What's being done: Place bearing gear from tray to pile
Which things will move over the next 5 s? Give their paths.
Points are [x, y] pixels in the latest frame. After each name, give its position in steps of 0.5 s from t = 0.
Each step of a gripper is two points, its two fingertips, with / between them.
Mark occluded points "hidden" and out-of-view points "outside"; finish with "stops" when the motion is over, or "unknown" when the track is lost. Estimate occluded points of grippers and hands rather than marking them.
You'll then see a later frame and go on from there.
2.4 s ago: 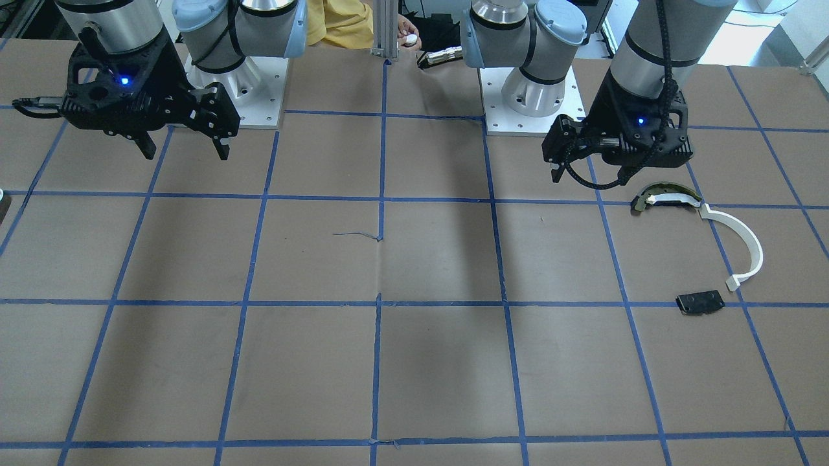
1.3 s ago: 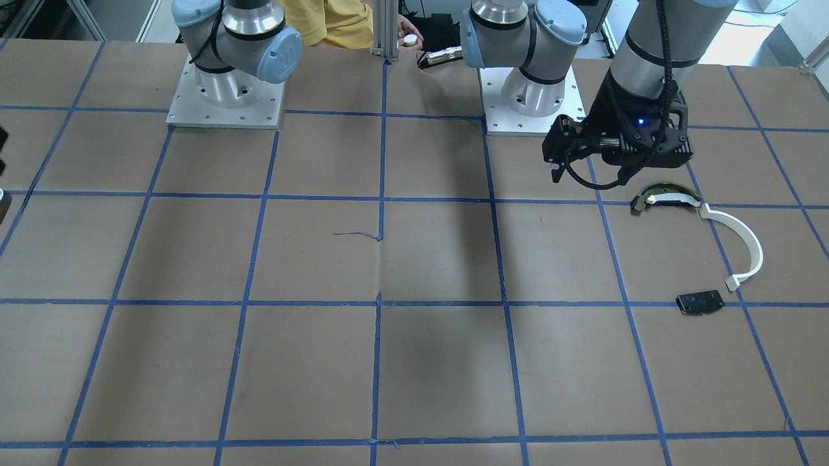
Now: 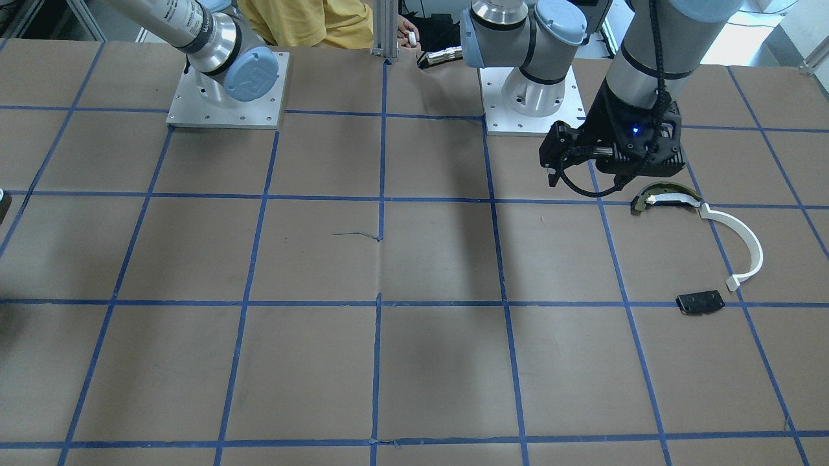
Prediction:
robot's left gripper: [611, 185]/[552, 181] [614, 184]/[554, 181] [616, 186]/[556, 184] [630, 189]/[571, 189] [626, 192]/[569, 192] [605, 189]/[546, 186] [613, 185]/[553, 183] [613, 185]/[553, 183] [615, 189]/[555, 186] [609, 205]/[550, 203] [572, 225]/[518, 223]
robot's right gripper: outside outside outside outside outside outside outside [255, 291]/[241, 290] [390, 274]/[378, 274] [402, 267]/[382, 268] [277, 288]/[220, 294]

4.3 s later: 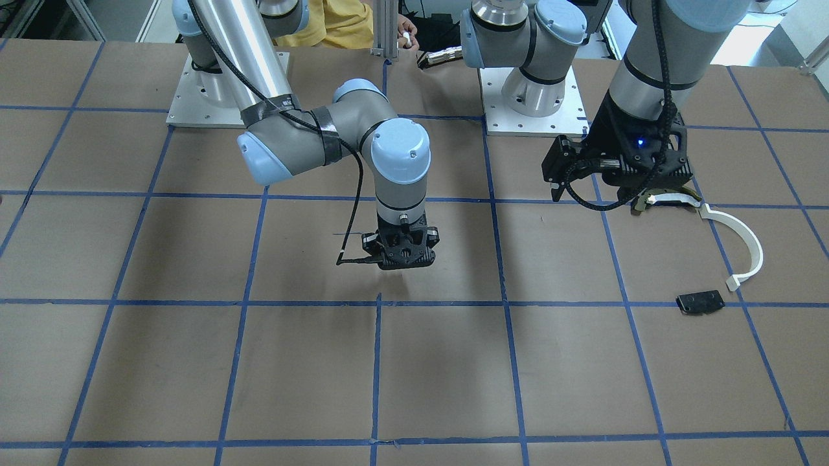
robot's left gripper: [614, 198]/[554, 196] [592, 217]/[537, 215] [514, 242]/[462, 238] [446, 272]/[399, 263] [430, 282]/[386, 272] [424, 280]/[381, 271] [415, 278]/[385, 271] [406, 276]/[391, 273] [417, 285]/[410, 284] [567, 309]/[559, 308] [689, 281]/[681, 279]
robot's right gripper: [405, 263]/[393, 264] [352, 286]/[305, 290] [121, 283]/[55, 292] outside outside outside outside outside outside outside [235, 268]/[222, 267]

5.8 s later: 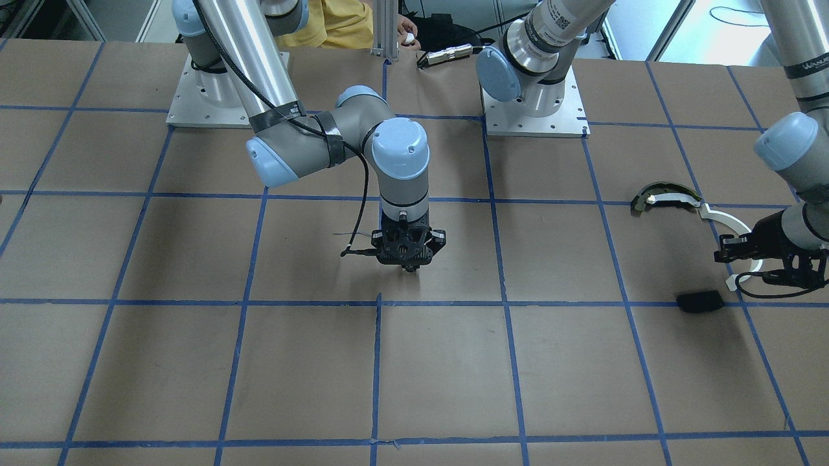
robot's left gripper: [722, 254]/[715, 254] [716, 254]/[707, 253] [726, 249]/[689, 244] [726, 245]/[685, 239] [708, 262]/[663, 253] [589, 294]/[540, 285] [484, 291]/[435, 283] [442, 276]/[398, 269] [441, 271]/[400, 264] [435, 271]/[406, 267] [429, 272]/[418, 271]
robot's right gripper: [414, 264]/[403, 263] [405, 263]/[371, 266] [281, 205]/[219, 214] [258, 168]/[192, 176] [243, 186]/[171, 195] [241, 192]/[168, 202] [239, 192]/[167, 204] [217, 186]/[143, 194] [208, 169]/[134, 174] [206, 161]/[134, 159] [210, 159]/[139, 157]

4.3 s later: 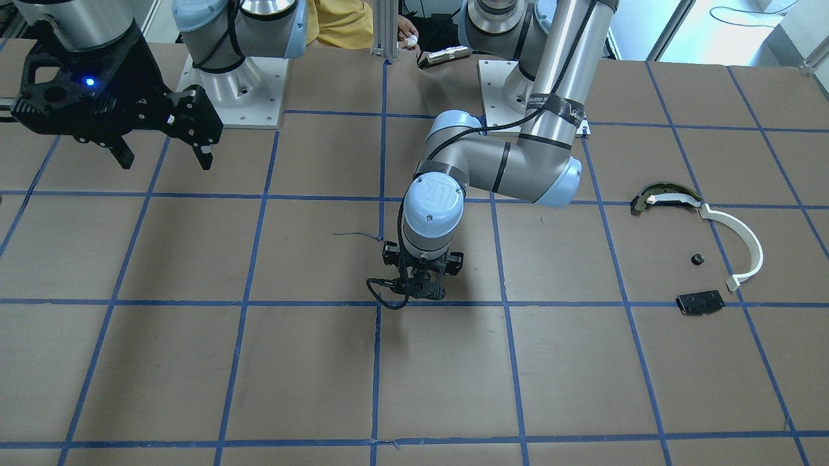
robot's left gripper: [438, 271]/[404, 266] [426, 270]/[415, 269] [467, 285]/[455, 284] [612, 298]/[599, 298] [694, 268]/[683, 267] [700, 253]/[690, 253] [699, 251]/[689, 251] [706, 251]/[683, 250] [739, 254]/[695, 251] [727, 261]/[670, 257] [657, 208]/[595, 205]

